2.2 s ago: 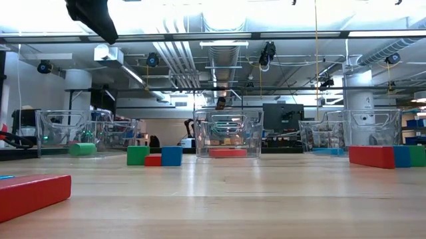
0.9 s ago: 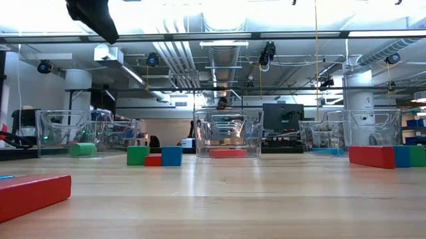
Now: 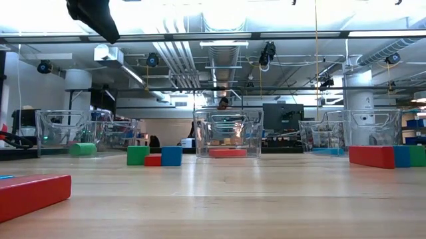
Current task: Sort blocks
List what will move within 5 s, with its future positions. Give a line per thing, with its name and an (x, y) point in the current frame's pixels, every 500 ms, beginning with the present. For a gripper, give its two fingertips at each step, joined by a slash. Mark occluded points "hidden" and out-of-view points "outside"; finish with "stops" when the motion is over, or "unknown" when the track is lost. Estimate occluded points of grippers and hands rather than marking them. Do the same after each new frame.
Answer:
small blue block: hidden hidden (392, 80) (323, 86) (322, 111) (320, 126) (317, 143) (316, 147) stops
left gripper: (113, 44)/(119, 37) (114, 44)/(120, 37) (115, 42)/(122, 36) (115, 42)/(123, 36) (114, 42)/(123, 36) (113, 43)/(123, 36) (113, 43)/(123, 36) (113, 43)/(123, 36) (128, 43)/(134, 35) (133, 70)/(139, 63) (135, 103)/(140, 99)
right gripper: outside outside (403, 80)/(405, 82) (320, 90)/(325, 91) (319, 115)/(324, 115) (315, 124)/(321, 122) (312, 118)/(318, 118) (300, 87)/(305, 88) (294, 76)/(299, 78) (292, 76)/(297, 78) (291, 76)/(295, 78)

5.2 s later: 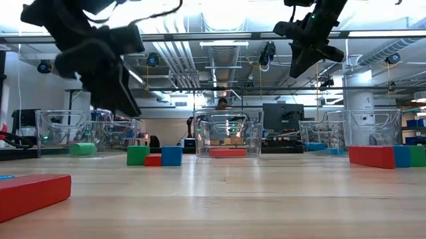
green cube: (138, 156) (138, 156) (138, 156) (134, 154) (126, 137) (114, 93) (96, 88) (75, 98) (65, 104) (63, 146) (63, 149)
left gripper: (135, 117)/(141, 114) (135, 145)/(143, 138) (136, 161)/(144, 153) (133, 164)/(138, 158) (124, 144)/(128, 141) (115, 98)/(110, 99) (102, 93)/(90, 94) (82, 105)/(69, 102) (72, 110)/(59, 106) (70, 100)/(62, 94) (70, 72)/(77, 64)

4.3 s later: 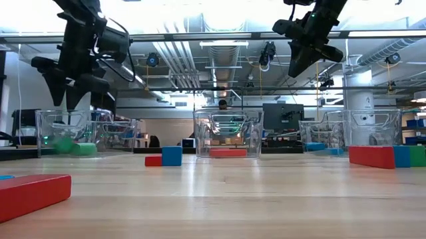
left gripper: (70, 111)/(57, 106) (70, 83)/(71, 76) (64, 60)/(71, 54) (55, 53)/(59, 51) (61, 62)/(66, 60) (73, 64)/(77, 61) (73, 63)/(77, 61) (72, 63)/(77, 60) (74, 63)/(79, 60) stops
right gripper: (289, 76)/(294, 78) (285, 74)/(290, 76) (279, 67)/(284, 70) (273, 44)/(277, 48) (275, 5)/(278, 11) (311, 20)/(315, 25) (325, 68)/(332, 70) (323, 91)/(339, 91) (331, 119)/(348, 118) (344, 145)/(363, 143) (337, 151)/(357, 150)

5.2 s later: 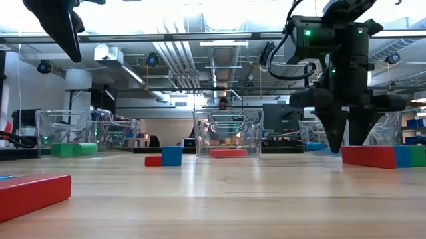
long red block: (369, 157) (361, 157) (361, 157) (330, 129) (292, 95) hidden hidden hidden hidden hidden hidden
left gripper: (76, 63)/(81, 60) (76, 63)/(81, 60) (78, 63)/(83, 60) (97, 50)/(102, 46) (121, 34)/(124, 30) outside outside outside outside outside outside
right gripper: (335, 153)/(355, 152) (321, 150)/(336, 151) (331, 158)/(346, 156) (306, 131)/(319, 129) (272, 94)/(283, 93) outside outside outside outside outside outside

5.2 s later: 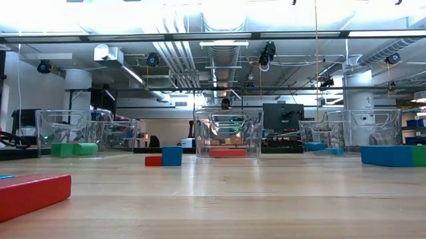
long red block: hidden (202, 25) (210, 70) (215, 89) (218, 94) (220, 96) (219, 115) (217, 153) stops
left gripper: outside (199, 31)/(202, 27) (205, 75)/(208, 71) (210, 92)/(212, 88) (214, 97)/(216, 93) (217, 99)/(219, 94) (216, 98)/(221, 93) (205, 66)/(214, 61) (192, 29)/(198, 21) outside outside
right gripper: outside outside outside outside outside outside outside outside (287, 16)/(291, 18) (312, 54)/(320, 56) (332, 90)/(352, 93)

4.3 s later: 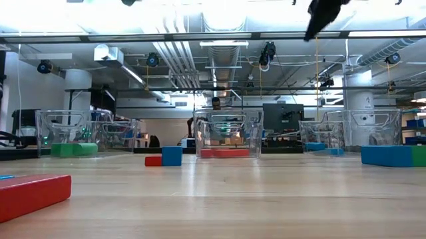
long blue block: (387, 156) (387, 156) (387, 156) (387, 156) (380, 149) (371, 138) (333, 104) (301, 78) (324, 105) (339, 138) (352, 148)
right gripper: (304, 39)/(308, 41) (324, 75)/(339, 78) (343, 112)/(371, 115) (363, 148)/(403, 151) (355, 149)/(392, 152) (349, 141)/(382, 144) (319, 107)/(343, 110) (289, 77)/(309, 78) (309, 102)/(331, 102) (307, 110)/(330, 109) (298, 101)/(319, 104)

